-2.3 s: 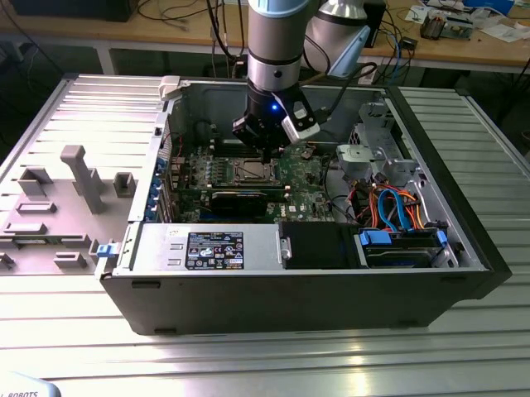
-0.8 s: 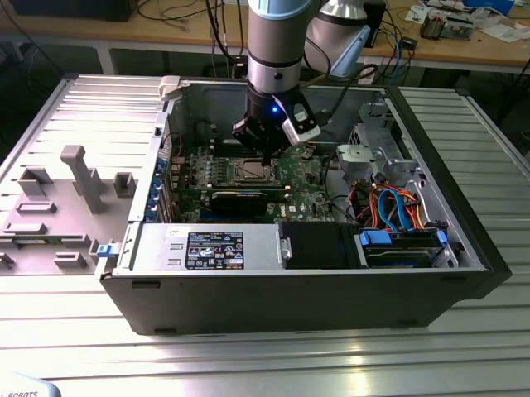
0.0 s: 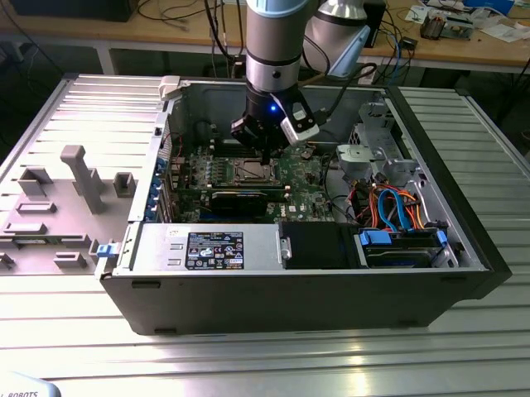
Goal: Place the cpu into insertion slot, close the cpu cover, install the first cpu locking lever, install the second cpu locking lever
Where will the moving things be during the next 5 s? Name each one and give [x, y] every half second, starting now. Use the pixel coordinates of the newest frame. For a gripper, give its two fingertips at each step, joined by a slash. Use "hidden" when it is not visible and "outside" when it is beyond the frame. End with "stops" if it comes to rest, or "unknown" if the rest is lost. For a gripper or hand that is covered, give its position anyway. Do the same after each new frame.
metal cpu locking lever: [271, 171] [270, 171] [269, 172] [269, 172] [268, 172] [267, 173] [266, 173] [265, 174] [262, 175] [260, 176] [258, 177]
gripper: [266, 162]/[266, 162] [264, 164]/[263, 164] [263, 166]/[263, 166] [263, 166]/[263, 166] [263, 166]/[263, 166] [261, 167]/[261, 167] [259, 168]/[259, 168] [258, 170]/[257, 170] [251, 172]/[251, 172] [246, 173]/[246, 173] [245, 175]/[245, 175]

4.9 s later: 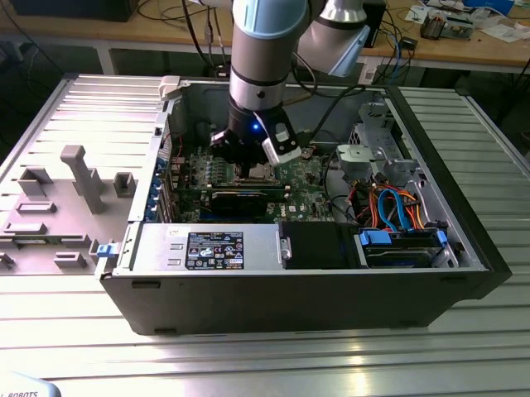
gripper: [245, 174]/[245, 174] [244, 175]/[243, 175] [242, 178]/[242, 178] [241, 179]/[241, 179] [241, 178]/[240, 178] [240, 178]/[240, 178] [240, 179]/[240, 179] [238, 181]/[238, 181] [237, 181]/[237, 181] stops

